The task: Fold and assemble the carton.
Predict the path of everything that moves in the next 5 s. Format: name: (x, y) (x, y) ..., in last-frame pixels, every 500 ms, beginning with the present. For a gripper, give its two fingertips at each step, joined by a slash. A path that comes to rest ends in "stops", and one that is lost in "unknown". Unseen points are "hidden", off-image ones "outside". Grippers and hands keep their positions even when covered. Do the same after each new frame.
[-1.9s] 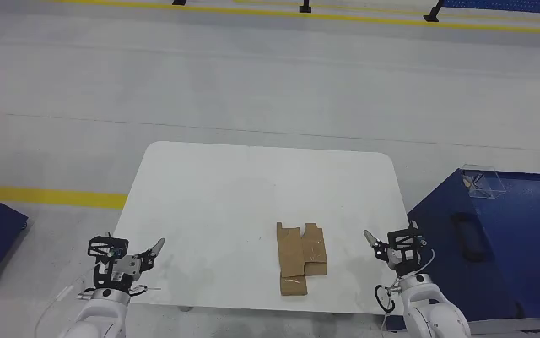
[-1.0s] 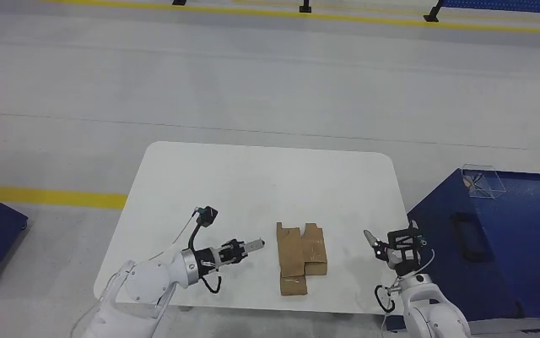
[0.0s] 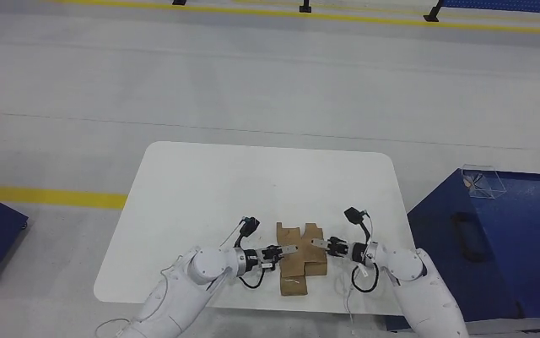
brown cardboard carton: (300, 256) (298, 257) (297, 243) (299, 244) (300, 242) (281, 234) (258, 226) (259, 225) (260, 224) (284, 210) (324, 187)
robot's left gripper: (273, 261)/(297, 247) (280, 260)/(300, 246) (292, 243)/(292, 243) (289, 241)/(289, 240) (280, 245)/(279, 242) (234, 265)/(227, 246) stops
robot's right gripper: (312, 241)/(330, 246) (310, 236)/(324, 243) (325, 223)/(332, 234) (330, 228)/(320, 248) (310, 244)/(310, 245) (310, 226)/(310, 226) (281, 230)/(281, 230) (281, 230)/(281, 230) (281, 230)/(281, 230) (303, 244)/(302, 244) (370, 179)/(370, 179)

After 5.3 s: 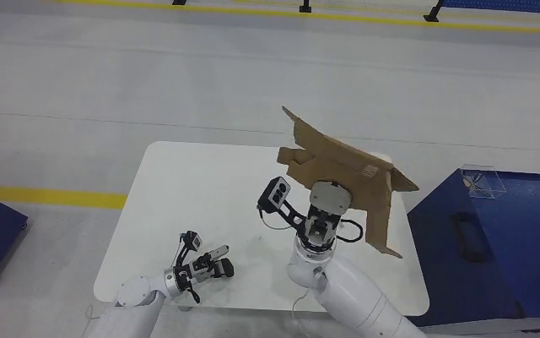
brown cardboard carton: (348, 174) (322, 179) (296, 185) (370, 120) (321, 165) (339, 175) (314, 198) (299, 223) (292, 246) (284, 268) (273, 247)
robot's left gripper: (234, 265)/(227, 246) (234, 265)/(227, 246) (234, 265)/(227, 246) (234, 265)/(227, 246) (234, 265)/(227, 246) (234, 265)/(227, 246) (234, 265)/(227, 246) (234, 260)/(226, 244) (251, 260)/(231, 261) (274, 280)/(265, 283) (264, 260)/(264, 261)
robot's right gripper: (338, 180)/(338, 181) (302, 193)/(301, 193) (305, 204)/(304, 203) (397, 143)/(398, 142) (332, 188)/(333, 188) (354, 181)/(355, 181) (323, 216)/(323, 215) (327, 213)/(327, 213) (319, 246)/(318, 247) (299, 265)/(299, 265) (310, 248)/(296, 258)

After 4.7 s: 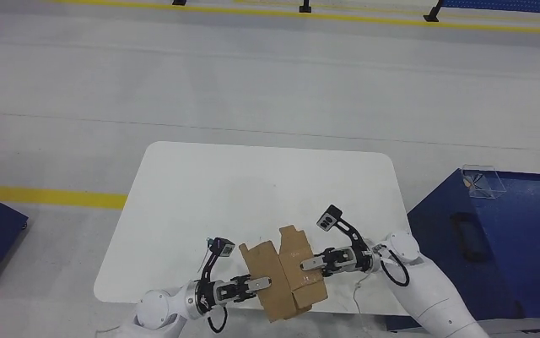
brown cardboard carton: (283, 274) (265, 229) (270, 220) (271, 220) (272, 225) (275, 228) (270, 224) (278, 239) (271, 288) (273, 292) (279, 283)
robot's left gripper: (273, 280)/(272, 280) (250, 234)/(250, 234) (260, 227)/(259, 226) (260, 228)/(259, 227) (254, 229)/(253, 229) (263, 237)/(263, 236) (257, 229)/(257, 229) (222, 207)/(184, 208) (249, 218)/(203, 216) (276, 267)/(256, 256) (248, 239)/(229, 242)
robot's right gripper: (300, 267)/(300, 268) (317, 242)/(301, 232) (308, 258)/(297, 232) (292, 244)/(292, 243) (299, 238)/(295, 229) (285, 247)/(281, 237) (285, 243)/(285, 243) (295, 245)/(295, 245) (292, 293)/(292, 292) (293, 294)/(293, 293) (296, 283)/(296, 283)

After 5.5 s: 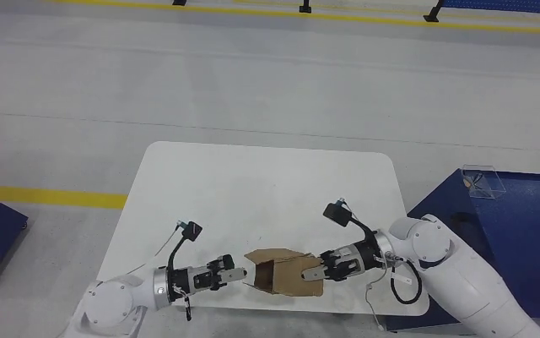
brown cardboard carton: (284, 273) (277, 280) (271, 287) (269, 258) (280, 249) (276, 243) (272, 238) (276, 244) (279, 249) stops
robot's left gripper: (237, 264)/(245, 272) (249, 270)/(264, 274) (266, 273)/(266, 274) (266, 254)/(266, 254) (282, 251)/(282, 251) (280, 249)/(280, 249) (280, 248)/(280, 248) (279, 244)/(279, 243) (285, 254)/(285, 254) (288, 263)/(288, 263) (288, 261)/(288, 261)
robot's right gripper: (301, 277)/(301, 276) (294, 284)/(294, 284) (298, 275)/(297, 272) (342, 236)/(319, 223) (320, 222)/(321, 216) (296, 257)/(309, 245) (303, 235)/(311, 227) (299, 242)/(307, 231) (301, 233)/(313, 227) (306, 222)/(314, 217) (300, 239)/(307, 229)

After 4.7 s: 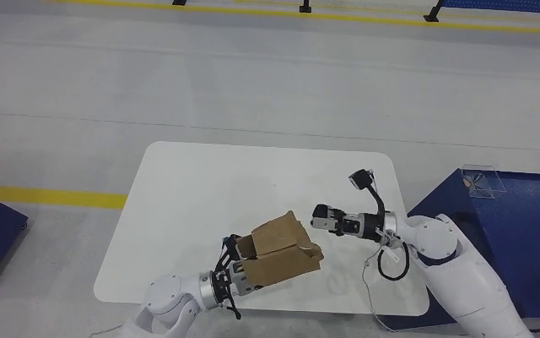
brown cardboard carton: (279, 252) (280, 253) (281, 253) (276, 248) (271, 242) (270, 241) (272, 243) (268, 240) (265, 240) (261, 235) (258, 231)
robot's left gripper: (287, 261)/(287, 260) (289, 262)/(288, 261) (289, 261)/(289, 261) (281, 246)/(280, 246) (275, 237)/(275, 237) (280, 246)/(280, 245) (281, 247)/(281, 247) (275, 241)/(275, 241) (274, 240)/(274, 240) (267, 232)/(267, 231) (264, 231)/(264, 231)
robot's right gripper: (313, 223)/(314, 215) (295, 241)/(303, 232) (293, 241)/(301, 233) (304, 227)/(311, 222) (301, 235)/(311, 229) (291, 238)/(302, 230) (299, 210)/(318, 201) (279, 229)/(308, 210) (283, 226)/(312, 208) (285, 232)/(315, 212) (302, 215)/(330, 204)

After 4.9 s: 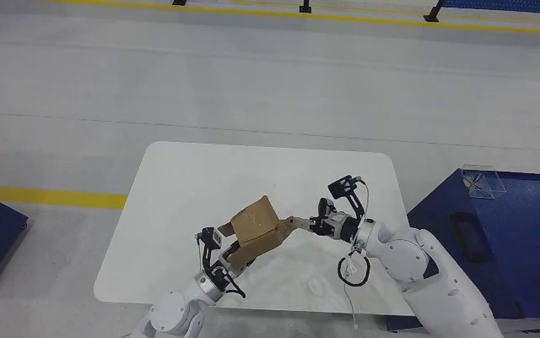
robot's left gripper: (265, 231)/(265, 231) (268, 233)/(268, 233) (273, 238)/(273, 237) (274, 238)/(274, 238) (274, 239)/(274, 238) (271, 236)/(270, 235) (273, 238)/(273, 237) stops
robot's right gripper: (292, 221)/(321, 205) (289, 235)/(311, 225) (292, 227)/(308, 218) (285, 229)/(304, 220) (284, 225)/(303, 216) (290, 228)/(307, 226) (289, 226)/(303, 224) (284, 228)/(300, 225) (284, 226)/(300, 222) (282, 226)/(298, 222) (290, 229)/(303, 229)

